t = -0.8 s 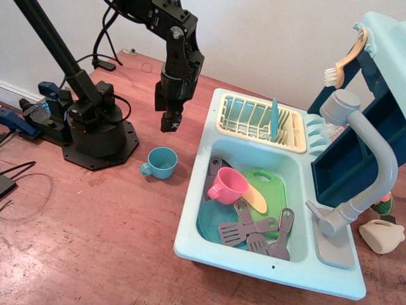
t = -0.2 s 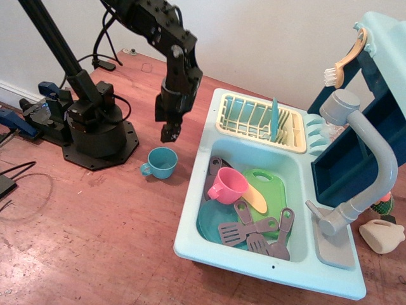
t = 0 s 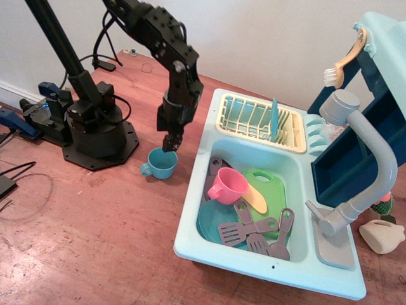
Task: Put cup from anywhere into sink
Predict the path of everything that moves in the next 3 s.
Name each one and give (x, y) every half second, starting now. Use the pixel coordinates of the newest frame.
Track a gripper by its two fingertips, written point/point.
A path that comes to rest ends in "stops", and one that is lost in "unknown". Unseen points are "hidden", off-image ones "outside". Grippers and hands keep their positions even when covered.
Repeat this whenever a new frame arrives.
blue cup: (160, 163) (164, 167) (164, 170) (168, 173) (196, 154) (229, 130) (249, 115)
black robot gripper: (167, 151)/(161, 131) (169, 166)/(164, 148) (165, 167)/(160, 152) (167, 167)/(163, 159) (194, 147)/(191, 141) (227, 121)/(224, 115) (246, 105)/(244, 100)

